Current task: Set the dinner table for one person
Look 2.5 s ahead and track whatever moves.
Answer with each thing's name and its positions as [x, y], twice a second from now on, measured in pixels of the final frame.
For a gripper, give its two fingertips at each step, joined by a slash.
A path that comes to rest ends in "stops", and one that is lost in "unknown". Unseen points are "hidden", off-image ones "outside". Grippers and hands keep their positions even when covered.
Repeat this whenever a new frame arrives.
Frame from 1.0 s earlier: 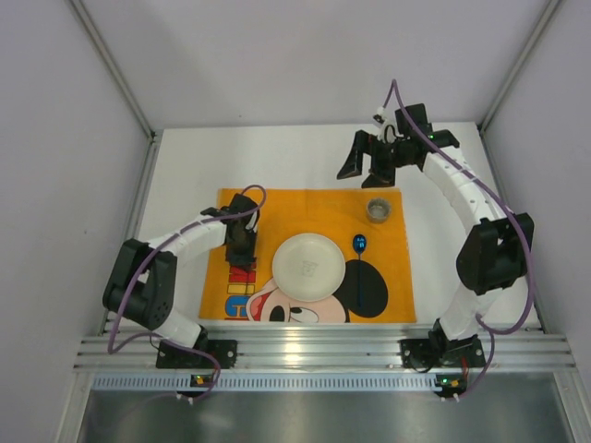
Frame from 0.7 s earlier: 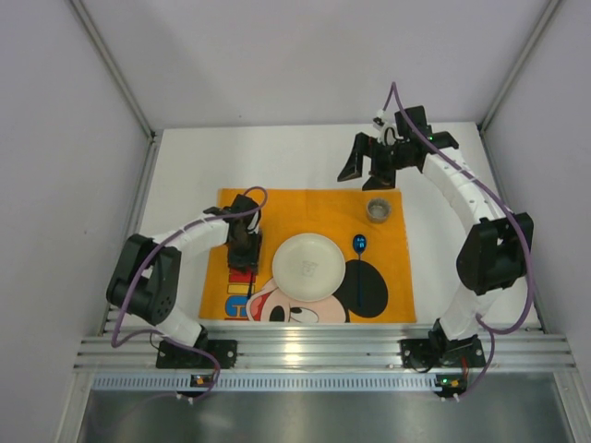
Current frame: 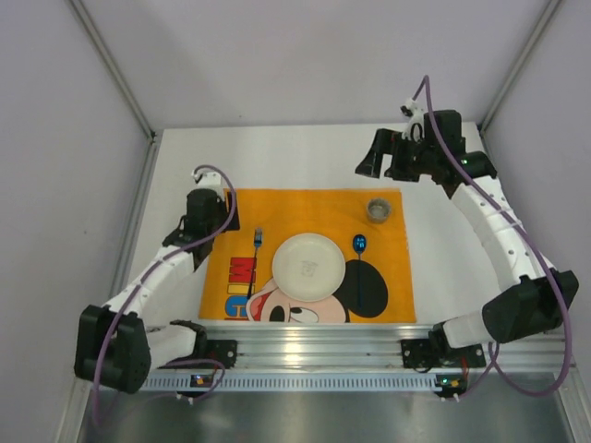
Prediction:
robot's left gripper: [210, 215]/[234, 214] [194, 227]/[219, 224] [192, 219]/[221, 215] stops
robot's right gripper: [358, 170]/[385, 173] [365, 183]/[394, 183] [394, 235]/[425, 233] [421, 214]/[453, 218] [407, 209]/[440, 207] unknown

